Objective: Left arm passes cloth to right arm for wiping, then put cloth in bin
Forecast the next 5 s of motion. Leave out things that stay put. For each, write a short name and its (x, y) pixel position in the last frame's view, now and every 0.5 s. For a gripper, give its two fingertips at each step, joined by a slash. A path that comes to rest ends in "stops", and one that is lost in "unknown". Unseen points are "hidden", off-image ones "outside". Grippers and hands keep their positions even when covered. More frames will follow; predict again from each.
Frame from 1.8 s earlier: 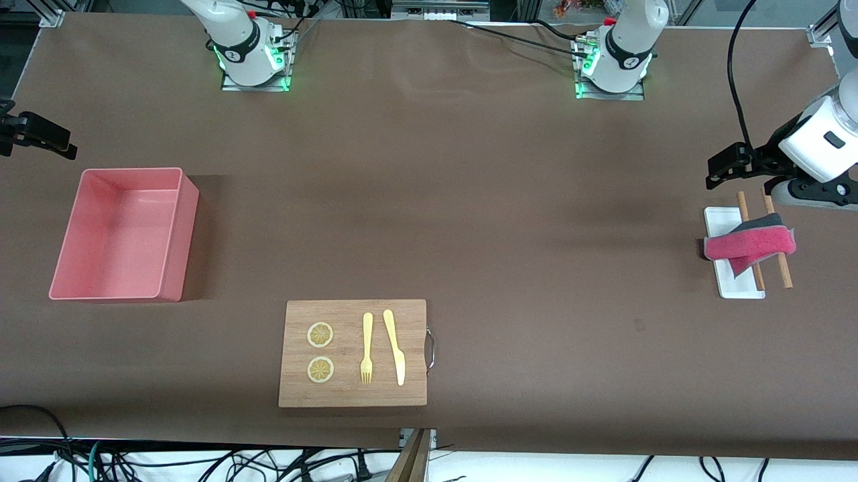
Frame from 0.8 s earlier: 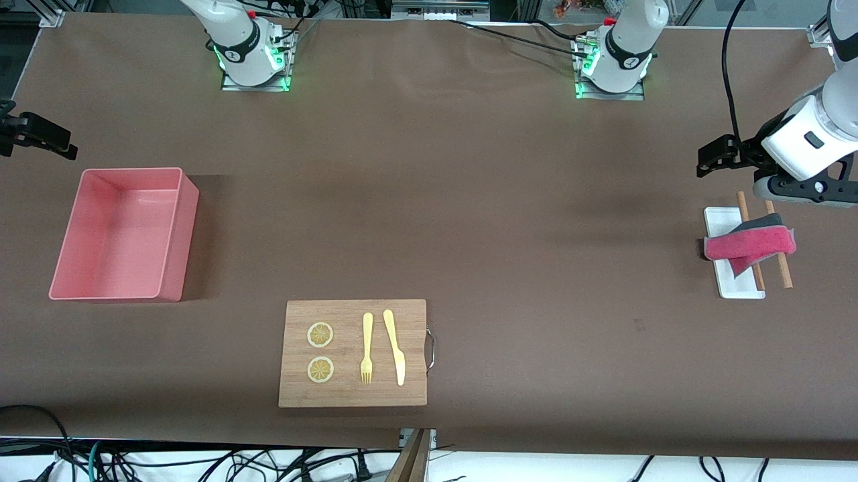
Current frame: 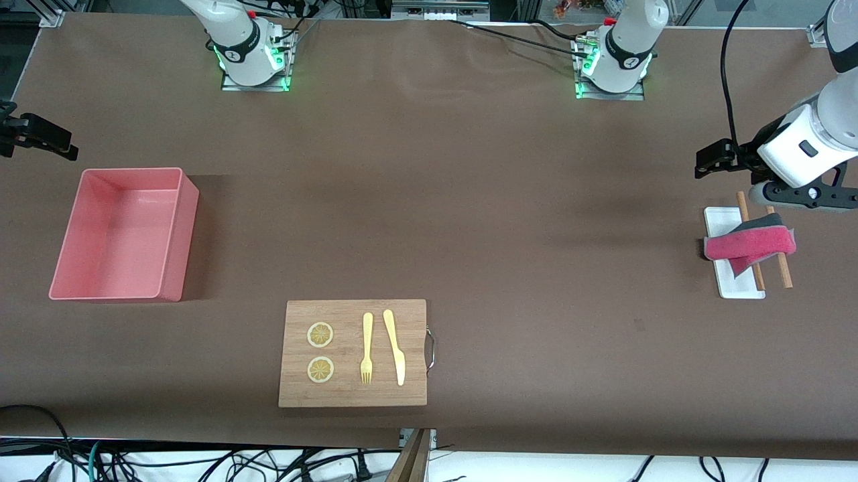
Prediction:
robot's left gripper: (699, 172)/(751, 177) (724, 191)/(775, 192) (765, 204)/(816, 204) (820, 214)/outside (838, 219)/outside (829, 235)/(840, 237) (810, 233)/(810, 234) (799, 230)/(795, 231) (793, 232)/(789, 233) (789, 231)/(789, 231) (806, 226)/(806, 226)
robot's right gripper: (13, 151)/(73, 155) (14, 151)/(73, 155) (14, 151)/(73, 155) (14, 151)/(73, 155) (14, 152)/(73, 155) (17, 154)/(76, 157) (51, 177)/(106, 178) (76, 191)/(127, 190) (110, 202)/(158, 205) (139, 206)/(185, 210) (147, 205)/(192, 212)

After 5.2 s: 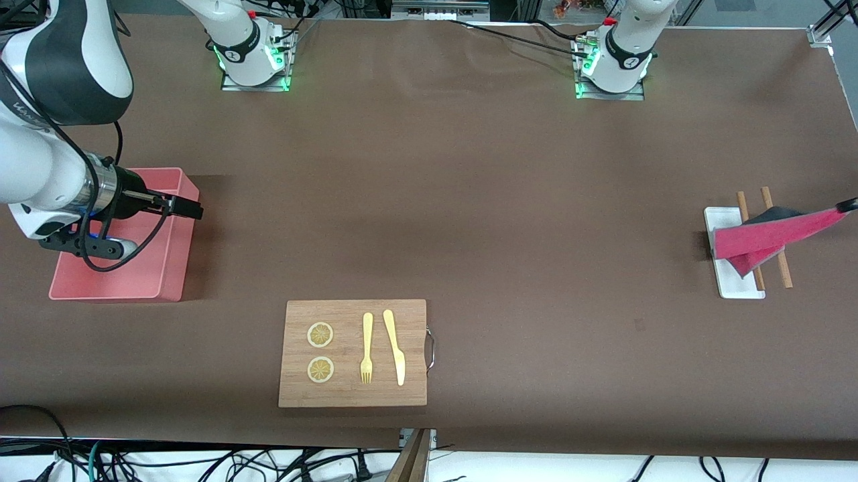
pink and grey cloth: (767, 237) (780, 214) (665, 204) (520, 196) (424, 189) (428, 187) (412, 186) (418, 183) (423, 182) (427, 183) (431, 183)
robot's left gripper: (842, 208)/(842, 208) (840, 172)/(840, 172) (680, 154)/(680, 154) (503, 144)/(503, 144) (425, 132)/(425, 132) (422, 130)/(423, 130) (419, 128)/(419, 129) (423, 127)/(424, 128) stops
robot's right gripper: (153, 206)/(198, 214) (174, 205)/(217, 217) (213, 207)/(252, 225) (256, 217)/(293, 237) (299, 221)/(334, 243) (324, 228)/(356, 251) (347, 219)/(376, 244) (378, 211)/(406, 238) (404, 207)/(429, 232) (423, 215)/(427, 220) (425, 217)/(425, 218)

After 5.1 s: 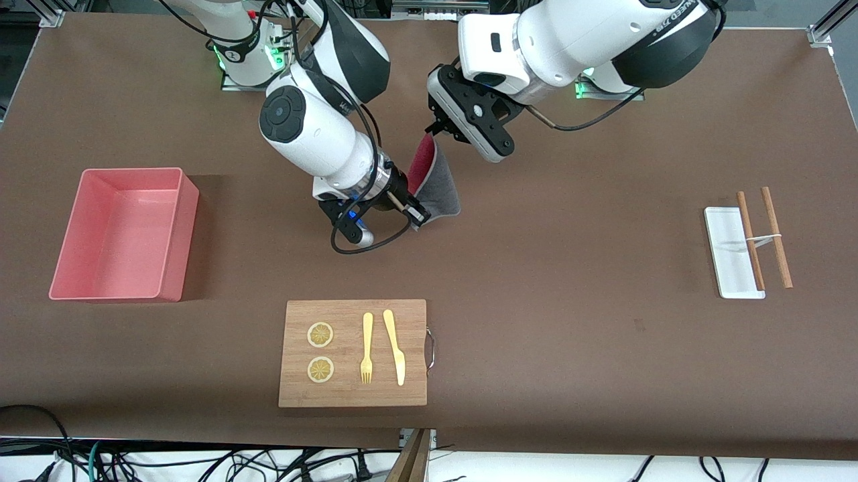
pink and grey cloth: (432, 183) (411, 200) (390, 216) (369, 225) (347, 233) (297, 240) (266, 242) (270, 237) (319, 238) (373, 241) (389, 242)
robot's left gripper: (430, 129)/(431, 130) (471, 101)/(497, 130) (567, 94)/(613, 129) (690, 170)/(745, 183) (722, 216)/(779, 222) (726, 225)/(782, 228) (704, 173)/(760, 177) (704, 174)/(760, 178) (706, 174)/(761, 178) stops
robot's right gripper: (425, 217)/(425, 218) (419, 219)/(420, 219) (384, 212)/(385, 213) (365, 216)/(366, 217) (302, 239)/(303, 239) (236, 245)/(237, 246) (193, 249)/(194, 249) (249, 249)/(250, 249) (312, 254)/(312, 254) (372, 257)/(372, 258) (411, 250)/(411, 250)

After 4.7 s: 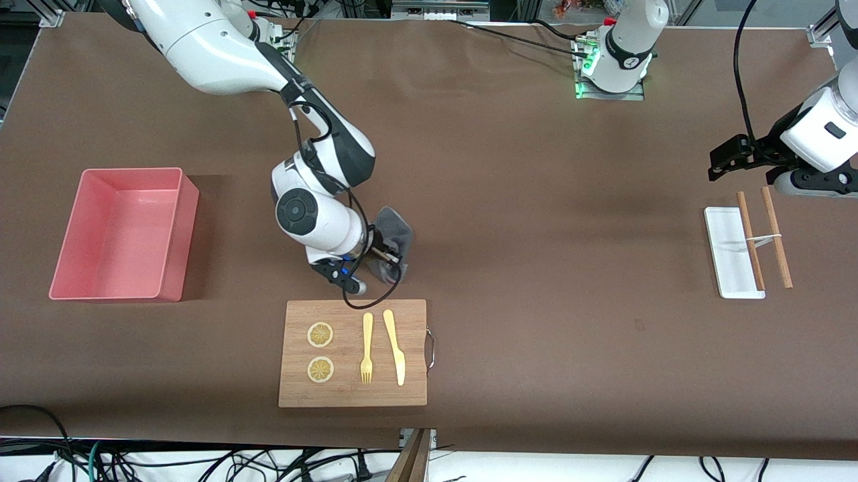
pink and grey cloth: (389, 242) (389, 241) (389, 240) (346, 246) (298, 251) (229, 237) (144, 212) (86, 195) (118, 208) (137, 217) (139, 222)
robot's right gripper: (391, 256)/(392, 256) (405, 249)/(405, 250) (350, 247)/(351, 247) (285, 253)/(285, 253) (242, 255)/(243, 256) (189, 234)/(190, 234) (92, 183)/(93, 183) (31, 171)/(32, 171) (68, 193)/(69, 193) (109, 214)/(110, 214) (121, 232)/(123, 232)

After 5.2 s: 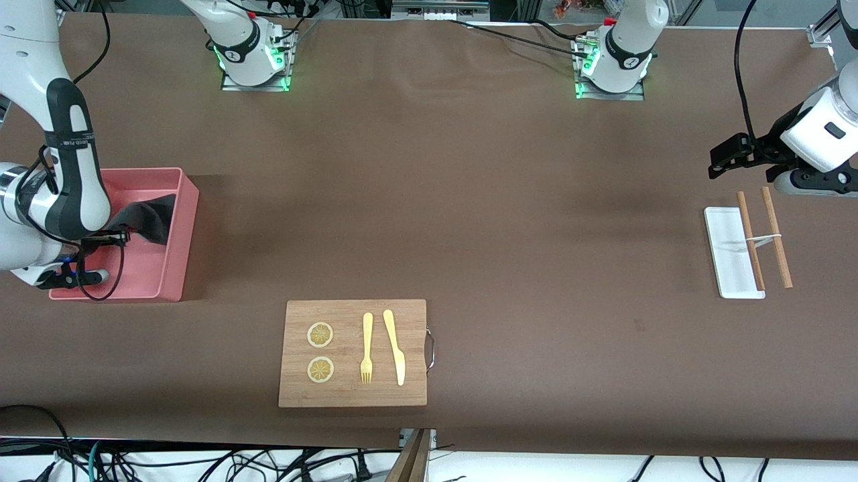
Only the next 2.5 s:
robot's right gripper: (116, 237)/(125, 236) (67, 236)/(108, 233) (41, 209)/(90, 202) (44, 166)/(99, 156) (20, 149)/(80, 143) (20, 142)/(80, 139)

